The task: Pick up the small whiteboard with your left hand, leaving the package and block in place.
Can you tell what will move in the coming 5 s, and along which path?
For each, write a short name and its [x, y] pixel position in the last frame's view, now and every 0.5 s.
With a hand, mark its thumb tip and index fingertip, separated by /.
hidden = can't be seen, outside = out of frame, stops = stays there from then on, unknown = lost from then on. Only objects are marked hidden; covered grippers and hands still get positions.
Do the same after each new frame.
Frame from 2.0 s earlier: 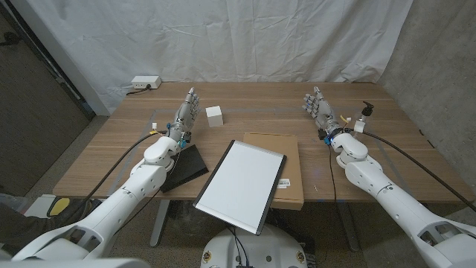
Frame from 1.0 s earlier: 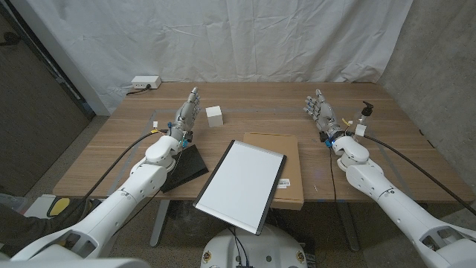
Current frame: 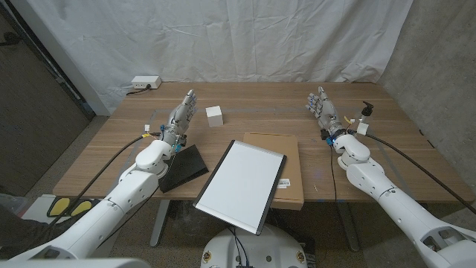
left hand: [192, 90]/[195, 96] [190, 92]/[194, 98] [193, 95]/[196, 100] [188, 100]/[192, 104] [184, 106]/[187, 109] [184, 111]/[187, 113] [187, 113]/[190, 116] [189, 117]/[190, 120] [188, 121]/[190, 124] [188, 126]/[190, 129] [186, 130]/[189, 133]

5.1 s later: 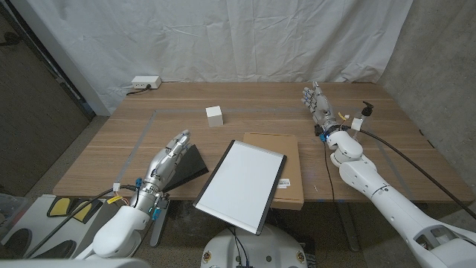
left hand: [186, 131]/[189, 133] [185, 137]/[188, 140] [187, 142]/[191, 146] [190, 145]/[194, 146] [192, 149]/[198, 152] [192, 154]/[198, 158] [192, 160]/[199, 165] [195, 165]/[202, 169] [198, 170]/[205, 173] [198, 176]/[204, 178] [200, 179]/[206, 180]
right hand: [315, 82]/[305, 89] [312, 80]/[303, 86] [311, 80]/[302, 86] [309, 79]/[300, 86] [308, 78]/[299, 85] [307, 77]/[298, 84] [306, 77]/[297, 84] stops

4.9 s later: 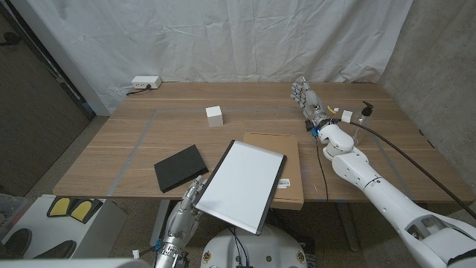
left hand: [199, 178]/[205, 180] [203, 183]/[207, 180] [207, 188]/[208, 179] [210, 193]/[210, 179] [213, 193]/[211, 178] [210, 194]/[210, 179] [207, 197]/[207, 182] [205, 198]/[203, 184] [205, 195]/[202, 182] [205, 193]/[203, 179] [203, 189]/[202, 175]

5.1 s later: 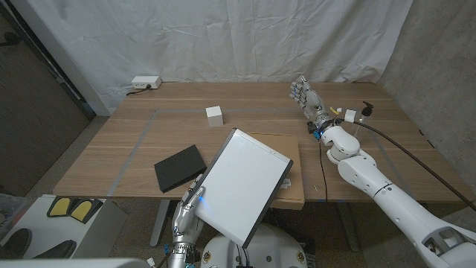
small whiteboard with black edges: [244, 183] [243, 179] [244, 176] [245, 174] [243, 171] [241, 167] [239, 162] [238, 156] [240, 150] [241, 147] [240, 142]
left hand: [203, 188]/[202, 175] [202, 183]/[200, 169] [202, 178]/[201, 165] [203, 175]/[202, 161] [201, 171]/[199, 157] [198, 167]/[197, 153] [196, 161]/[195, 146] [195, 154]/[194, 139] [197, 146]/[196, 131] [198, 141]/[197, 125] [196, 135]/[196, 119]
right hand: [302, 76]/[292, 83] [303, 75]/[293, 82] [304, 74]/[294, 81] [304, 73]/[295, 80] [304, 72]/[295, 79] [304, 71]/[295, 78] [305, 70]/[296, 77] [306, 68]/[297, 76] [308, 68]/[299, 75] stops

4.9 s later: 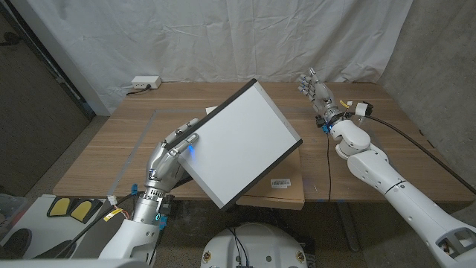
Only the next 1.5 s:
small whiteboard with black edges: [240, 143] [238, 138] [237, 133] [236, 130]
left hand: [196, 136]/[196, 120] [195, 130]/[196, 113] [194, 124]/[195, 108] [193, 120]/[194, 103]

